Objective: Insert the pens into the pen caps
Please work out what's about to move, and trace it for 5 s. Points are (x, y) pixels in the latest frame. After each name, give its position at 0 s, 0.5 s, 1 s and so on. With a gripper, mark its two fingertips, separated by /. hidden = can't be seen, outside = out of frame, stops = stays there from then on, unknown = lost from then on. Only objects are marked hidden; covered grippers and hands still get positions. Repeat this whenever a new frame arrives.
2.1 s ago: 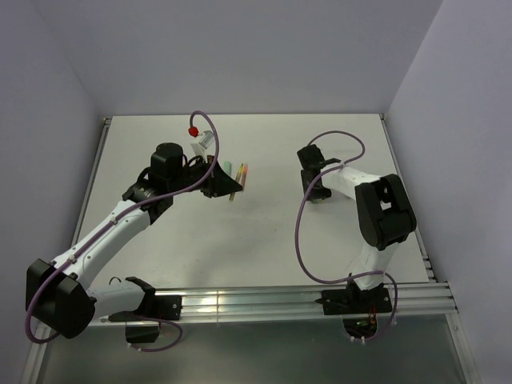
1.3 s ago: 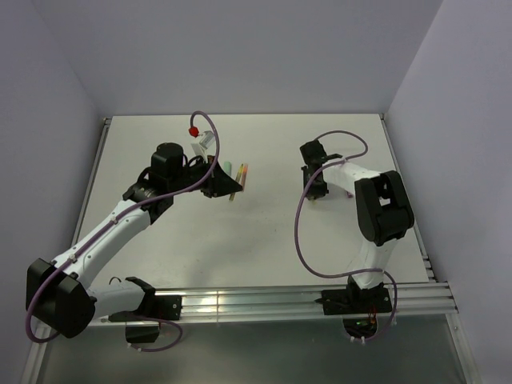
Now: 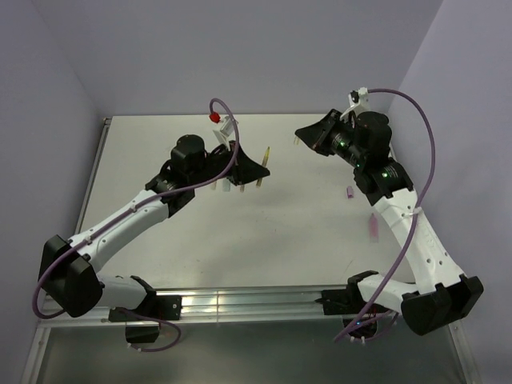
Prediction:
thin yellow pen: (263, 166) (270, 173) (271, 174) (270, 174) (269, 173) (265, 173) (258, 176) (252, 181) stops
small clear pen cap: (296, 140) (283, 148) (282, 147) (278, 149) (275, 152) (270, 155) (263, 159) (257, 165) stops
robot's left gripper: (267, 171)/(268, 171) (275, 178)/(275, 178) (275, 178)/(276, 179) (275, 179)/(275, 179) (274, 179)/(274, 179) (270, 175)/(270, 175) (262, 177)/(262, 177) (256, 182)/(256, 182) stops
robot's right gripper: (297, 131)/(299, 132) (284, 140)/(285, 140) (284, 139)/(285, 139) (278, 142)/(279, 142) (276, 144)/(277, 144) (270, 148)/(271, 148) (262, 151)/(264, 152) (257, 158)/(258, 158) (254, 161)/(255, 161) stops

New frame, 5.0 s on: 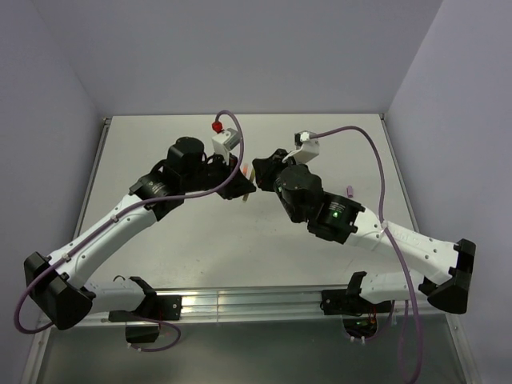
thin yellow pen: (250, 184) (258, 165) (265, 163) (258, 177) stops
small clear pen cap: (254, 167) (263, 148) (268, 149) (259, 165) stops
robot's left gripper: (254, 185)/(254, 185) (250, 169)/(256, 173) (228, 171)/(240, 176) (210, 183)/(224, 189) (206, 184)/(219, 189) (204, 184)/(218, 189) (212, 189)/(224, 195) (220, 193)/(230, 198) stops
robot's right gripper: (255, 163)/(256, 163) (270, 135)/(271, 135) (267, 150)/(269, 151) (258, 161)/(260, 161) (259, 166)/(264, 167) (276, 160)/(285, 162) (345, 193)/(355, 200) (364, 205)/(375, 214) (368, 205)/(382, 215) (367, 215)/(381, 224) (369, 216)/(377, 221)

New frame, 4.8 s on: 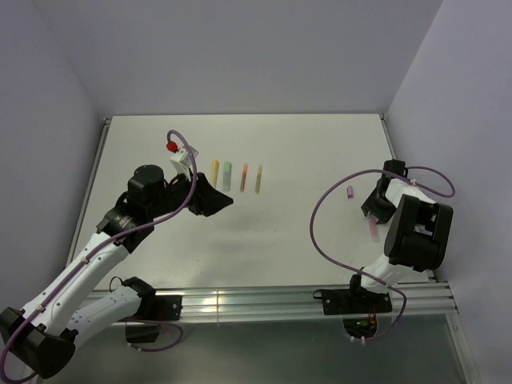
pink highlighter: (374, 228) (369, 227) (367, 226) (363, 224) (357, 224) (343, 224) (340, 225) (339, 225) (334, 225) (325, 213) (307, 192)
robot's left gripper: (222, 195)/(232, 199) (222, 195)/(232, 200) (222, 195)/(232, 200) (222, 195)/(232, 200) (222, 195)/(232, 200) (221, 195)/(232, 199) (221, 195)/(232, 199) (221, 195)/(232, 199) (221, 195)/(232, 200) (222, 196)/(233, 201) (232, 188)/(242, 192)
robot's right gripper: (368, 215)/(378, 222) (370, 216)/(375, 220) (366, 214)/(374, 220) (359, 213)/(367, 218) (358, 213)/(362, 216) (345, 211)/(349, 214) (335, 210)/(345, 217) (333, 216)/(344, 222) (332, 220)/(339, 224) (330, 221)/(336, 224) (312, 182)/(318, 185)

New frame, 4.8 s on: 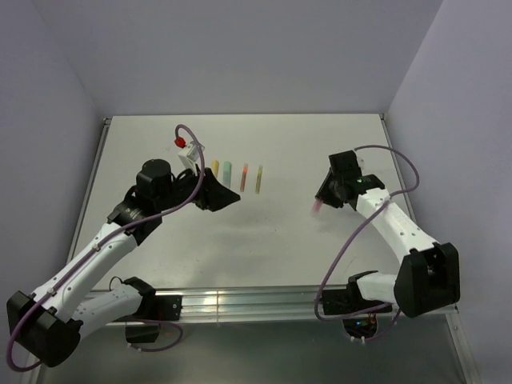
pink highlighter: (318, 203) (284, 167) (261, 162) (253, 160) (245, 158) (242, 166) (236, 174) (229, 180) stops
robot's left gripper: (229, 192)/(239, 196) (241, 182)/(251, 184) (248, 166)/(258, 168) (249, 167)/(259, 168) (252, 168)/(254, 168) (247, 176)/(249, 175) (236, 184)/(238, 184) (232, 190)/(234, 190) stops
robot's right gripper: (318, 197)/(324, 200) (282, 158)/(287, 161) (259, 157)/(264, 159) (250, 157)/(255, 158) (243, 154)/(248, 156) (255, 144)/(266, 148) (332, 166)/(343, 172) (349, 183)/(359, 186) (347, 186)/(357, 188) (345, 186)/(355, 188) (346, 191)/(353, 192)

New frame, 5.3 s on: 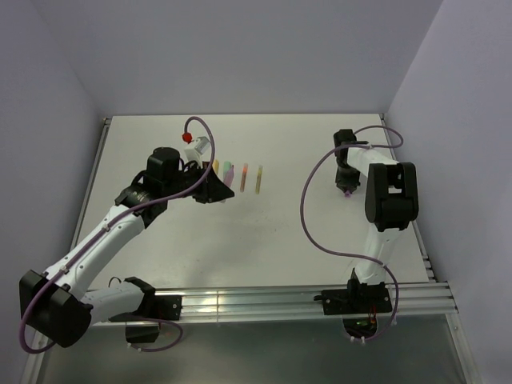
pink highlighter: (227, 183) (236, 174) (246, 160) (249, 157) (251, 156) (252, 156) (250, 155) (246, 156) (241, 159) (237, 164) (235, 165)
purple highlighter cap: (348, 192) (302, 152) (276, 122) (269, 122) (262, 128) (256, 132) (254, 133) (251, 134) (245, 136) (239, 142) (236, 145)
robot's left gripper: (231, 193)/(233, 193) (239, 187)/(240, 187) (255, 169)/(255, 169) (262, 169)/(262, 170) (262, 167)/(262, 168) (259, 164)/(259, 165) (258, 164)/(257, 164) (255, 166)/(254, 167) (252, 167)/(252, 169) (248, 174)/(247, 177) (248, 174)/(248, 177)
robot's right gripper: (347, 192)/(351, 192) (302, 157)/(305, 159) (274, 116)/(275, 117) (268, 117)/(268, 118) (256, 126)/(256, 126) (254, 131)/(254, 132) (251, 132)/(251, 131) (248, 134)/(248, 133) (241, 136)/(241, 134) (234, 146)/(234, 142) (230, 149)/(230, 145)

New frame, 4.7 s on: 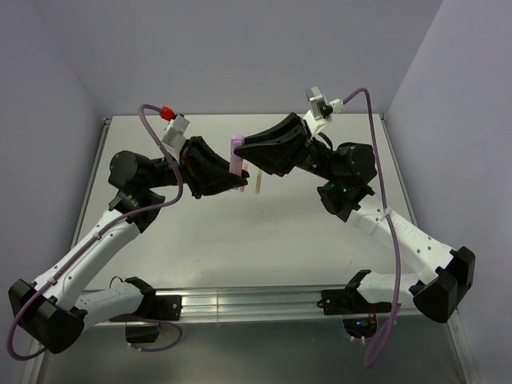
pink highlighter: (236, 166) (235, 164) (237, 156) (232, 155) (235, 164) (250, 174) (257, 174) (259, 171) (261, 170) stops
purple highlighter cap: (237, 146) (236, 145) (238, 137) (232, 136) (235, 147) (252, 157) (260, 157) (262, 154) (264, 152) (267, 151) (268, 154)
robot's left gripper: (248, 175)/(247, 178) (248, 173)/(248, 176) (247, 164)/(247, 167) (240, 154)/(241, 158) (246, 173)/(246, 176) (259, 184)/(259, 187) (267, 184)/(267, 186) (269, 182)/(269, 185) (270, 180)/(270, 183) stops
robot's right gripper: (231, 149)/(231, 144) (230, 148)/(230, 143) (221, 161)/(221, 149) (240, 183)/(242, 170) (271, 158)/(274, 139) (261, 146)/(265, 130) (256, 149)/(260, 133) (251, 152)/(253, 141) (250, 151)/(251, 147) stops

